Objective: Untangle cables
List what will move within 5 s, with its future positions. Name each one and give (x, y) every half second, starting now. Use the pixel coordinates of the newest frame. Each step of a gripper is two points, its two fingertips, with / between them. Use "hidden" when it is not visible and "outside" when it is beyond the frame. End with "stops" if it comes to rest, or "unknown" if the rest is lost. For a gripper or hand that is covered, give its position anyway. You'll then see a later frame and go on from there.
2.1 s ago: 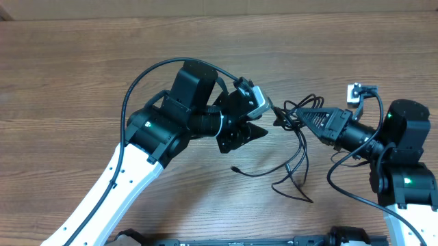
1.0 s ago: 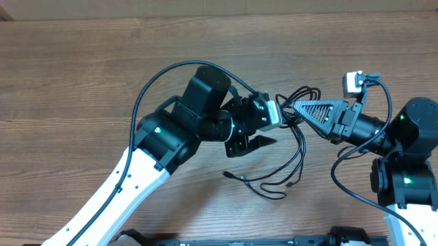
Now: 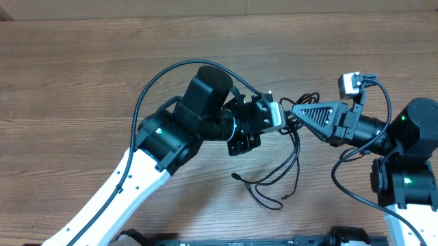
black cable with silver plug: (285, 146) (278, 135) (265, 127) (250, 120) (250, 105) (250, 89) (254, 91) (256, 102) (257, 123) (261, 143) (267, 152)
long black USB cable: (287, 138) (283, 122) (277, 117) (271, 115) (270, 100) (269, 82) (271, 88) (271, 103) (270, 128) (270, 153) (274, 165)
short black USB cable: (295, 135) (285, 121) (279, 117) (274, 116) (272, 102) (270, 84) (272, 89) (272, 103) (270, 126) (269, 149) (273, 160)
robot's left gripper: (276, 128)/(276, 128) (261, 110)/(261, 110) (242, 94)/(242, 94) (234, 85)/(234, 85) (235, 75)/(235, 75) (224, 65)/(224, 65) (226, 66)/(226, 66) (252, 82)/(252, 82) (244, 90)/(244, 90) (256, 109)/(256, 110) (275, 127)/(274, 127)
robot's right gripper: (293, 111)/(293, 111) (293, 111)/(293, 111) (292, 113)/(292, 113) (292, 113)/(292, 113) (288, 107)/(288, 107) (286, 101)/(286, 108) (286, 103)/(291, 112) (297, 102)/(306, 107) (307, 116)/(323, 110) (303, 124)/(316, 109) (300, 138)/(307, 119)

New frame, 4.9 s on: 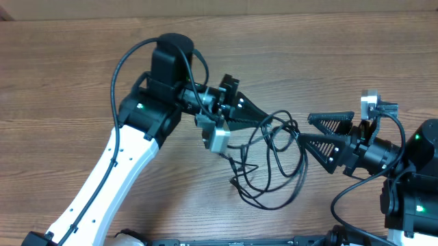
black cable with silver plug: (266, 152) (271, 155) (275, 160) (272, 156) (271, 148) (273, 143) (275, 146) (274, 157) (271, 163) (266, 160) (258, 140)
long black USB cable: (272, 164) (279, 169) (282, 174) (281, 171) (283, 162) (285, 158) (283, 162) (279, 172) (277, 175) (274, 170) (272, 146)
short black USB cable: (272, 159) (278, 164) (280, 169) (280, 167) (282, 158) (285, 154) (283, 159) (279, 169) (276, 173) (273, 168) (271, 145)
robot's left gripper: (271, 123)/(270, 123) (278, 127)/(278, 127) (285, 129)/(284, 129) (293, 85)/(280, 133) (250, 57)/(265, 95) (240, 90)/(257, 117) (271, 117)/(278, 156) (272, 117)/(279, 156) (279, 140)/(280, 145) (278, 138)/(278, 139) (269, 119)/(269, 119)
robot's right gripper: (300, 137)/(308, 117) (300, 145)/(303, 126) (300, 140)/(300, 139) (301, 139)/(301, 138) (303, 129)/(303, 128) (305, 127)/(305, 127) (300, 138)/(300, 138) (294, 148)/(294, 148) (290, 151)/(290, 151) (288, 158)/(292, 139) (290, 140)/(305, 123)

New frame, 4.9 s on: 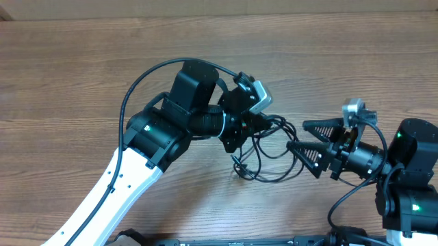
black cable with silver plug: (259, 143) (257, 126) (270, 128) (282, 130) (274, 112) (263, 96) (238, 86) (211, 72) (191, 71) (198, 75) (215, 98)
long black USB cable: (272, 150) (275, 130) (290, 127) (305, 125) (305, 108) (301, 92) (284, 82) (264, 67) (220, 61) (221, 69) (245, 103)
short black USB cable: (270, 149) (274, 128) (286, 126) (298, 124) (298, 105) (293, 88) (271, 74) (248, 55) (211, 51) (214, 60) (238, 93)
robot's left gripper: (269, 122)/(270, 122) (269, 101)/(269, 101) (282, 103)/(282, 104) (303, 113)/(303, 113) (303, 98)/(303, 98) (272, 71)/(272, 71) (236, 50)/(236, 50) (205, 31)/(205, 32) (181, 22)/(181, 22) (189, 30)/(190, 31) (227, 62)/(227, 62)
robot's right gripper: (289, 143)/(303, 124) (290, 139)/(306, 123) (304, 120)/(331, 119) (308, 115)/(335, 119) (311, 116)/(339, 124) (315, 119)/(345, 129) (316, 120)/(345, 131) (316, 121)/(346, 131) (317, 121)/(348, 132) (297, 125)/(323, 123) (289, 132)/(310, 121)

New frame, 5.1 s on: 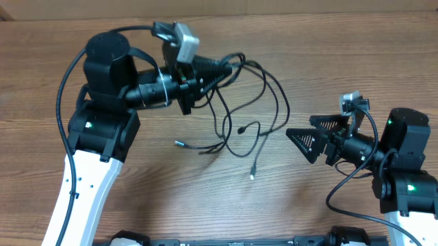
black cable with silver plug: (219, 104) (229, 136) (234, 153) (237, 157) (242, 158) (241, 157) (238, 153) (236, 151) (238, 153) (239, 156) (240, 156)
long black USB cable: (250, 111) (261, 144) (272, 166) (279, 171) (282, 175) (281, 175) (279, 169) (277, 166) (278, 170) (279, 174) (278, 177)
short black USB cable: (243, 100) (258, 133) (271, 153) (278, 158) (282, 163) (283, 161) (283, 154) (283, 149) (284, 154) (284, 158) (284, 161)
robot's left gripper: (230, 70)/(230, 70) (249, 111)/(249, 112) (277, 139)/(277, 140) (278, 138)/(278, 138) (286, 144)/(286, 145) (286, 118)/(283, 159) (249, 101)/(267, 130) (245, 99)/(265, 127) (264, 120)/(269, 160) (279, 123)/(279, 168) (277, 124)/(279, 151)
robot's right gripper: (289, 132)/(309, 119) (289, 131)/(307, 106) (289, 143)/(295, 118) (291, 145)/(291, 134) (291, 143)/(291, 138) (291, 140)/(291, 140) (293, 129)/(293, 129) (293, 127)/(293, 127) (294, 126)/(294, 126) (292, 130)/(292, 130) (291, 139)/(291, 139)

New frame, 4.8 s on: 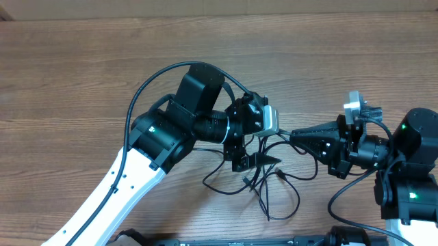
black cable with silver plug: (240, 157) (240, 155) (240, 143) (237, 121) (224, 98) (207, 109) (210, 119) stops
long black USB cable: (279, 176) (277, 178) (270, 175) (265, 160) (254, 137) (252, 132) stops
short black USB cable: (285, 161) (282, 162) (274, 154) (264, 136) (246, 116) (255, 114) (263, 115) stops
robot's left gripper: (277, 117)/(280, 160) (278, 138)/(278, 139) (278, 126)/(278, 127) (264, 96)/(264, 96) (232, 57)/(232, 57) (183, 53)/(207, 66) (159, 83)/(195, 90) (143, 95)/(181, 98) (145, 101)/(182, 103) stops
robot's right gripper: (291, 136)/(292, 135) (291, 139)/(291, 139) (290, 148)/(294, 120) (289, 133)/(303, 107) (291, 126)/(309, 110) (291, 124)/(311, 110) (289, 120)/(308, 113) (286, 114)/(303, 116) (257, 128)/(276, 128) (256, 126)/(277, 128) (253, 126)/(274, 129)

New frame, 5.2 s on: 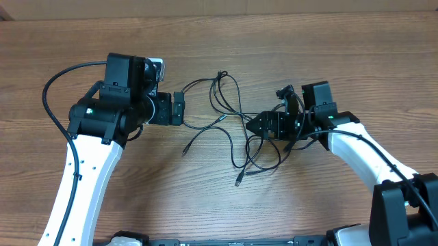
black cable with silver plug: (211, 120) (211, 120) (211, 120) (211, 120) (213, 113) (239, 93) (296, 68) (329, 60) (346, 64) (363, 68) (380, 61)
robot's right gripper: (248, 127)/(269, 128) (241, 131)/(264, 129) (241, 136)/(251, 135) (237, 143)/(237, 143) (230, 130)/(230, 130) (242, 55)/(242, 55) (316, 1)/(316, 1) outside outside outside outside

